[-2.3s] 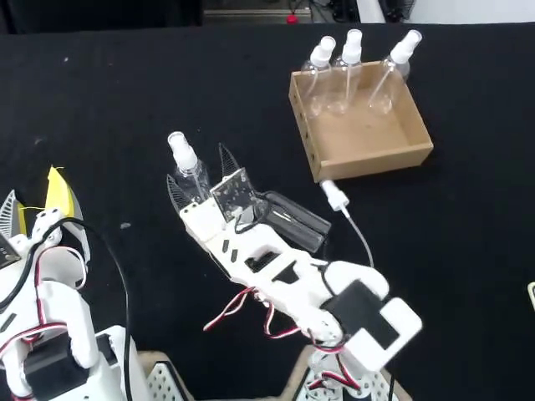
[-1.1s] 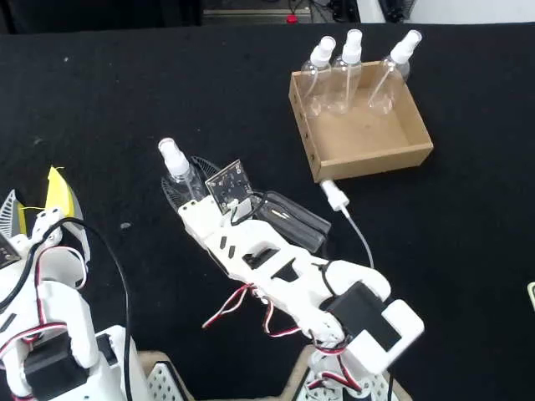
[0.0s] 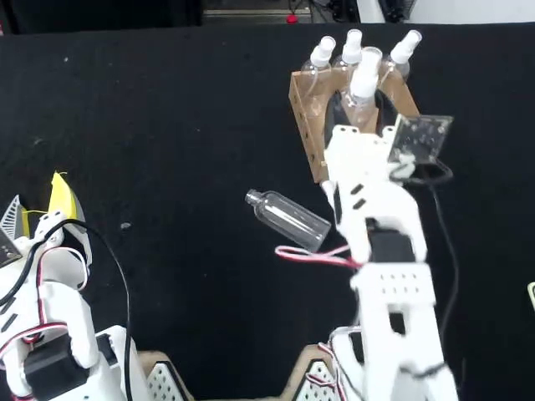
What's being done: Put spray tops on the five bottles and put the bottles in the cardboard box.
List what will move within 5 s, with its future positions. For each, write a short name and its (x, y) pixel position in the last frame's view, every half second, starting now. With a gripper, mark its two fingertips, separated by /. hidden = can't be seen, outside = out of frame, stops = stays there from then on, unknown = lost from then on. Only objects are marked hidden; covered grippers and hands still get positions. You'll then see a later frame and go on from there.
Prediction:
clear bottle with white spray top: (360, 99) (346, 102) (342, 110) (339, 118) (343, 121) stops
left gripper: (18, 195)/(56, 172) (18, 195)/(56, 172) (18, 195)/(56, 172) (18, 195)/(56, 172) (18, 195)/(56, 172) (18, 195)/(56, 172) (18, 195)/(56, 172) (18, 195)/(56, 172) (23, 201)/(60, 179) (36, 213)/(71, 192) (39, 217)/(74, 196)
right gripper: (338, 91)/(377, 90) (326, 92)/(363, 92) (323, 103)/(358, 103) (320, 111)/(361, 112) (320, 113)/(378, 114) (324, 115)/(386, 120) (329, 117)/(391, 122) (330, 129)/(395, 132) (328, 165)/(396, 163) (291, 204)/(348, 174) (295, 207)/(348, 177)

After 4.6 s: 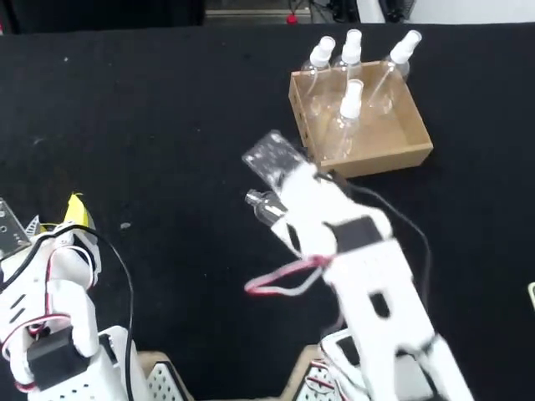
white spray top with tube: hidden hidden (346, 213) (346, 213) hidden (347, 209) (268, 206) hidden hidden (218, 230) (218, 230)
left gripper: (38, 216)/(74, 195) (39, 217)/(74, 196) (41, 219)/(76, 198) (45, 225)/(79, 204) stops
right gripper: (283, 211)/(336, 174) (298, 206)/(350, 178) (336, 205)/(389, 194) (325, 203)/(368, 190) (325, 201)/(351, 189) (326, 196)/(347, 187) (250, 195)/(271, 183) (195, 210)/(218, 194) (224, 220)/(255, 199) (267, 225)/(305, 197) (267, 224)/(293, 200)

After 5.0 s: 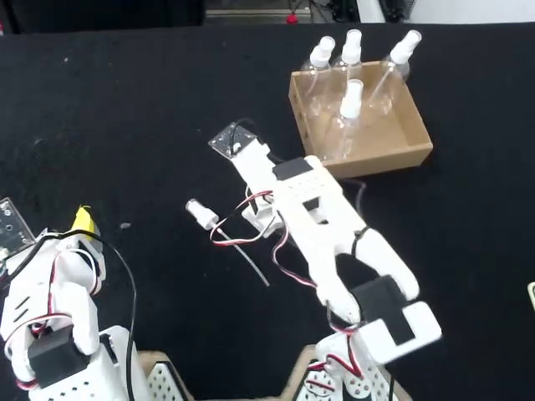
clear plastic bottle: (290, 221) (299, 222) (347, 215) (374, 216) (374, 217) (375, 218) (353, 211) (298, 194) (243, 176) (244, 180) (243, 174)
white spray top with tube: (218, 230) (218, 230) (218, 230) (218, 230) (218, 230) (209, 238) (185, 219) (141, 157) (97, 96) (175, 74) (191, 70)
left gripper: (46, 227)/(81, 206) (46, 227)/(81, 206) (90, 216)/(142, 207) (140, 207)/(201, 204) (174, 216)/(230, 199) (178, 221)/(208, 209) (160, 198)/(178, 188) (112, 133)/(133, 120) (64, 68)/(89, 52) (144, 31)/(181, 24) (167, 26)/(201, 22)
right gripper: (267, 224)/(293, 200) (277, 216)/(303, 200) (326, 198)/(355, 189) (354, 194)/(386, 189) (356, 195)/(388, 190) (357, 194)/(388, 189) (333, 189)/(366, 182) (274, 179)/(309, 165) (215, 169)/(252, 148) (216, 174)/(254, 153) (213, 167)/(253, 145)

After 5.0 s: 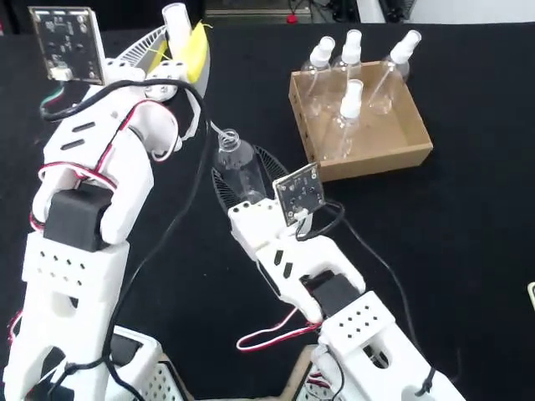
clear plastic bottle: (243, 174) (245, 174) (296, 174) (347, 174) (405, 177) (467, 183) (489, 187) (486, 192) (485, 199) (479, 210) (476, 214)
white spray top with tube: (191, 70) (226, 100) (289, 115) (353, 129) (416, 140) (481, 149) (506, 152) (505, 158) (506, 169) (500, 183) (497, 187)
left gripper: (167, 26)/(201, 22) (214, 59)/(244, 63) (165, 94)/(214, 94) (116, 130)/(184, 125) (108, 161)/(181, 155) (128, 189)/(195, 183) (135, 200)/(201, 194) stops
right gripper: (213, 167)/(253, 145) (211, 164)/(252, 142) (268, 160)/(314, 149) (324, 157)/(375, 156) (385, 157)/(434, 165) (447, 161)/(491, 176) (472, 163)/(512, 181) (475, 164)/(515, 184) (481, 169)/(522, 193) (478, 182)/(517, 207) (476, 185)/(515, 212)

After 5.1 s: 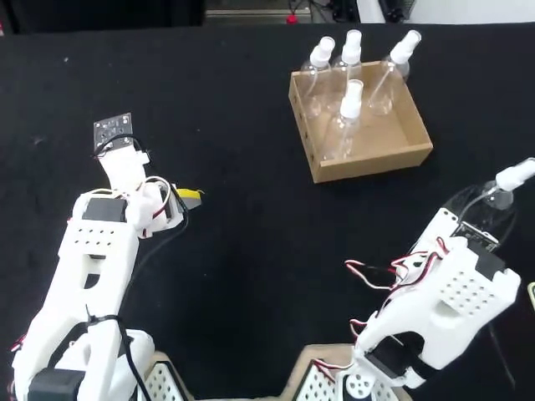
white spray top with tube: (497, 187) (499, 206) (499, 206) (499, 206) (499, 206) (499, 206) (499, 206) (499, 206) (499, 206) (499, 206) (497, 200)
right gripper: (476, 185)/(515, 212) (467, 200)/(514, 234) (469, 200)/(521, 233) (472, 199)/(527, 232) (474, 198)/(533, 231) (464, 209)/(528, 241) (468, 203)/(533, 237) (476, 195)/(533, 230) (475, 195)/(533, 226) (471, 196)/(533, 227) (471, 195)/(510, 219)

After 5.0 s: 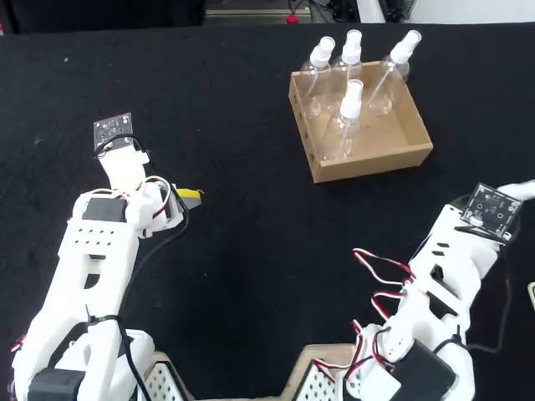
clear plastic bottle: (471, 217) (475, 175) (456, 132) (422, 107) (416, 110) (410, 118) (406, 127) stops
white spray top with tube: (497, 200) (499, 153) (479, 107) (445, 80) (436, 85) (430, 93) (424, 104) (422, 108) (419, 111) stops
left gripper: (135, 200)/(201, 193) (135, 200)/(201, 193) (135, 200)/(201, 193) (135, 200)/(201, 193) (135, 200)/(201, 193) (135, 200)/(201, 193) (135, 200)/(201, 193) (135, 200)/(201, 193) (136, 200)/(201, 194) (136, 200)/(195, 196) (134, 199)/(165, 198)
right gripper: (471, 195)/(510, 219) (472, 151)/(511, 174) (452, 107)/(490, 127) (418, 84)/(455, 99) (411, 89)/(446, 104) (405, 98)/(440, 112) (399, 109)/(443, 120) (402, 109)/(448, 124) (383, 118)/(441, 131) (395, 140)/(449, 156) (392, 173)/(433, 183)

